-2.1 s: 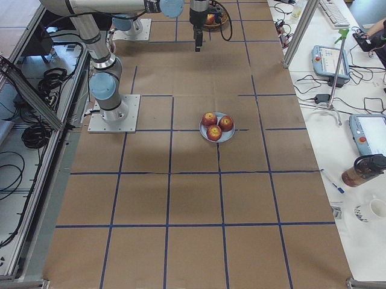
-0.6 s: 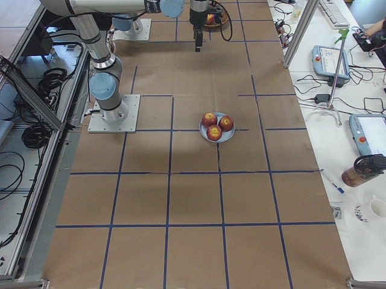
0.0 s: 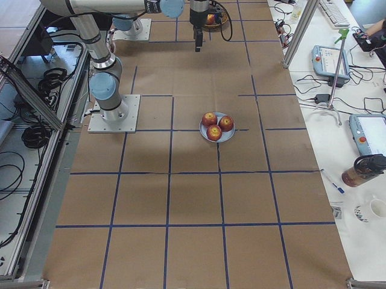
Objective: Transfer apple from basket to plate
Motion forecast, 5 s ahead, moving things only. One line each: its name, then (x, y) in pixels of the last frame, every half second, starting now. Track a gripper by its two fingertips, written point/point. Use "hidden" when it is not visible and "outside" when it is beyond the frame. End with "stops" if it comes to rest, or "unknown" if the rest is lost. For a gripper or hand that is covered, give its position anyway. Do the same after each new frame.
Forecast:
yellow-red apple: (210, 19) (210, 19) (210, 19) (210, 19) (210, 19) (210, 19) (210, 19) (209, 14) (210, 18) (211, 29) (211, 45)
robot's left gripper: outside/(191, 2) outside/(193, 1) outside/(200, 5) (210, 7)/(208, 14) (212, 15)/(210, 22) (213, 18)/(211, 25) (213, 19)/(211, 25) (215, 13)/(214, 18) (218, 13)/(218, 18) (214, 36)/(215, 42) (211, 57)/(212, 63)

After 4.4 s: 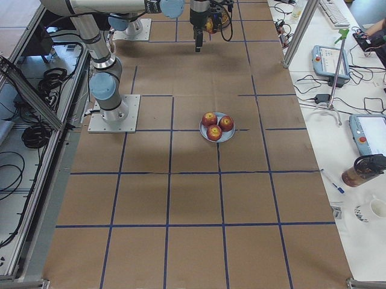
yellow-red apple: (211, 26) (211, 42) (211, 58) (211, 63) stops
robot's left gripper: (215, 30)/(215, 36) (211, 55)/(212, 61) (213, 61)/(214, 67) (213, 63)/(214, 69) (214, 48)/(216, 57) (209, 10)/(210, 18) outside outside stops
robot's right gripper: (196, 40)/(198, 52) (196, 40)/(198, 52) (196, 40)/(198, 52) (196, 40)/(198, 52) (196, 40)/(198, 52) (196, 40)/(198, 51) (200, 40)/(200, 51) (206, 39)/(205, 50) (210, 41)/(209, 51) (213, 48)/(212, 58) (213, 58)/(212, 67)

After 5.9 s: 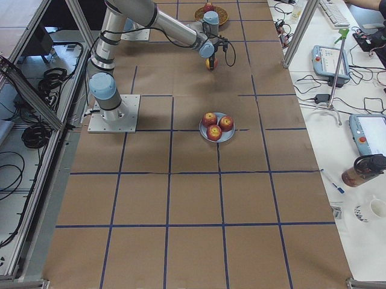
yellow-red apple: (212, 63) (214, 59) (215, 64) (216, 77) (217, 91) (218, 103) (218, 114) (218, 119) stops
robot's right gripper: (213, 62)/(212, 71) (213, 62)/(213, 69) (217, 51)/(217, 57) (218, 59)/(219, 65) (218, 87)/(220, 95) (217, 104)/(219, 113) (216, 116)/(218, 125) (215, 117)/(218, 127) (216, 110)/(219, 124) (214, 88)/(218, 102) (201, 54)/(203, 66)

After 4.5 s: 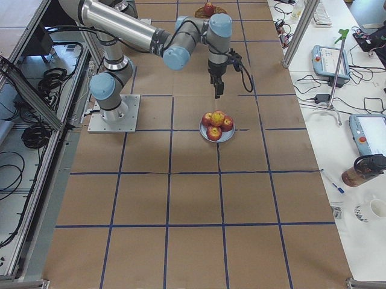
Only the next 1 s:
robot's right gripper: (213, 85)/(217, 98) (200, 52)/(202, 64) (196, 43)/(198, 54)

